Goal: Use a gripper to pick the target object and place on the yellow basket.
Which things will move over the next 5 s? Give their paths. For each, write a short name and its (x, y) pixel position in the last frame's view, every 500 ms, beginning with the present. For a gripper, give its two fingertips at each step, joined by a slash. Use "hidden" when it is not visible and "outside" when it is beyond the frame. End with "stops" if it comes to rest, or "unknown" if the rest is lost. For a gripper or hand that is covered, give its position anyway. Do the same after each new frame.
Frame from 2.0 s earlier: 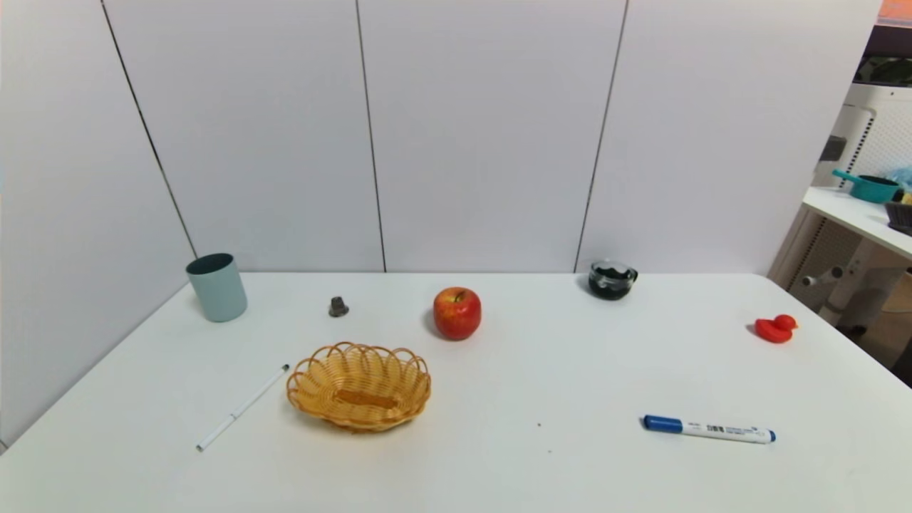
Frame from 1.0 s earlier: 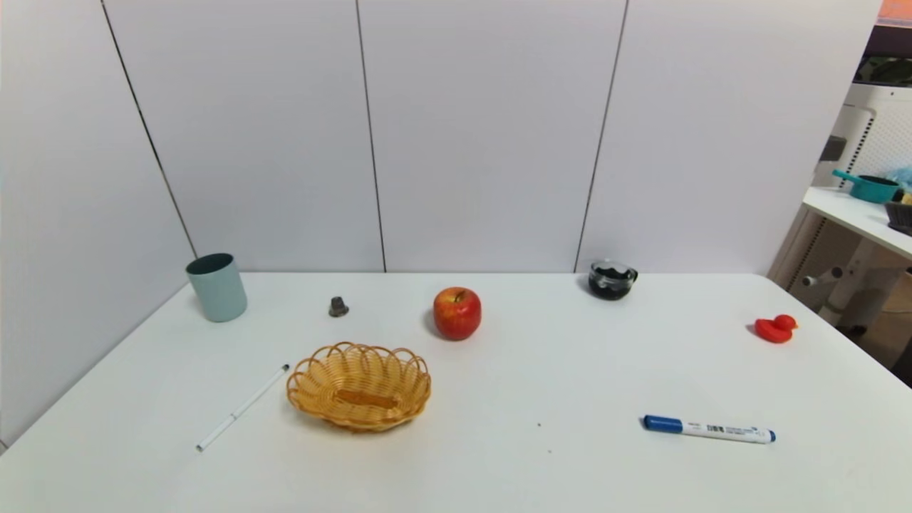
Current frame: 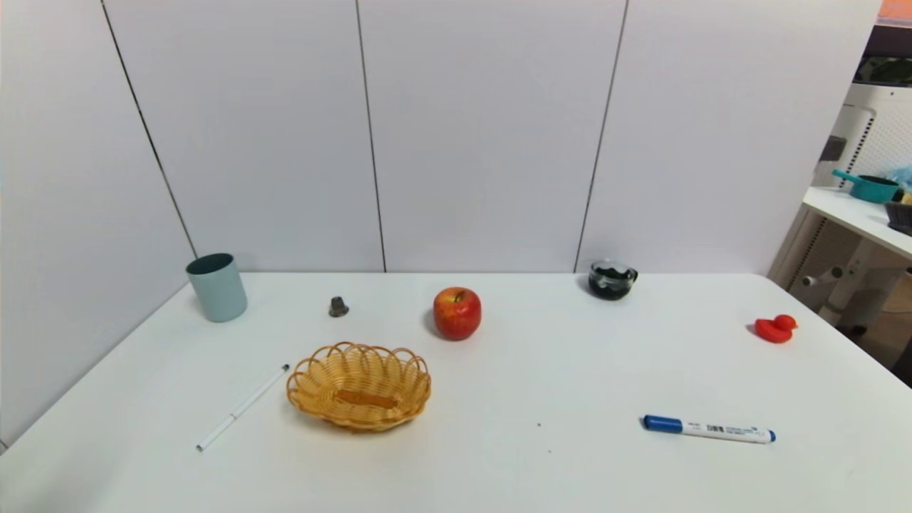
robot's left gripper: outside outside/(1, 118) (17, 141)/(117, 159) (98, 217)/(178, 228) (150, 258)/(218, 250) (161, 272)/(227, 261) (170, 272)/(233, 266) (175, 276)/(237, 271) (182, 278)/(242, 274) (188, 280)/(246, 277) (201, 282)/(240, 280)

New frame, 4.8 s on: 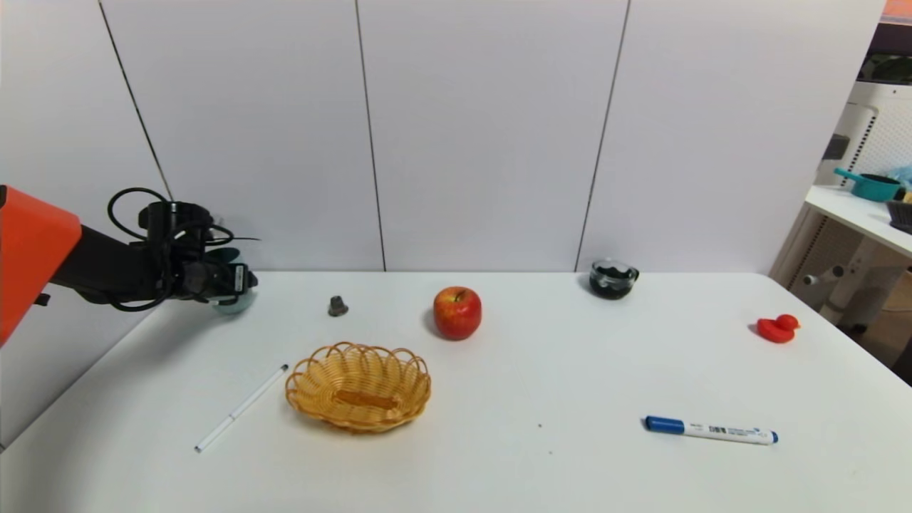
blue-grey cup: (228, 282) (227, 276) (208, 234) (248, 192) (305, 236) (346, 313) (358, 345) (364, 364) stops
robot's left gripper: (196, 282)/(243, 279) (199, 280)/(238, 278) (176, 235)/(219, 235) (210, 179)/(256, 185) (284, 226)/(327, 238) (324, 311)/(364, 329) (338, 339)/(376, 359) (335, 331)/(384, 357) (336, 263)/(394, 287) (270, 164)/(346, 182) (24, 144)/(138, 157)

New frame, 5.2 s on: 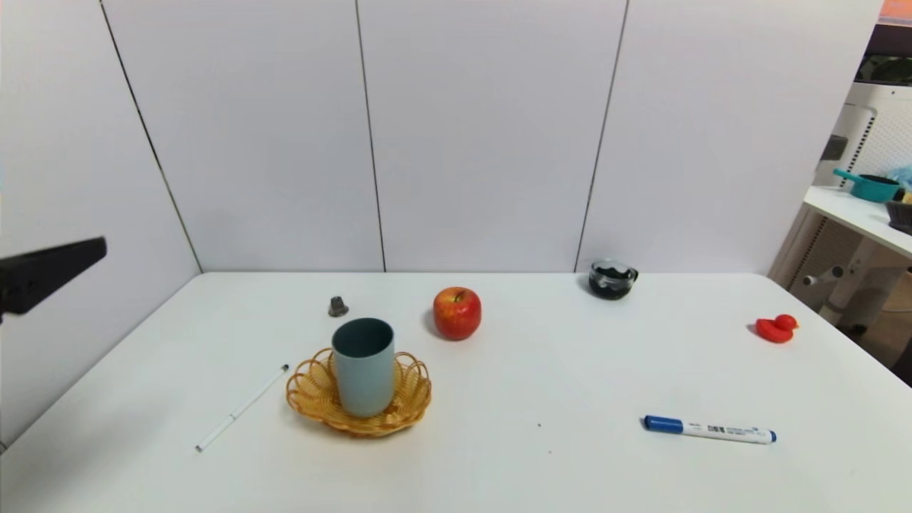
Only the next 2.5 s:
robot's left gripper: outside/(71, 228) outside/(21, 467) outside outside stops

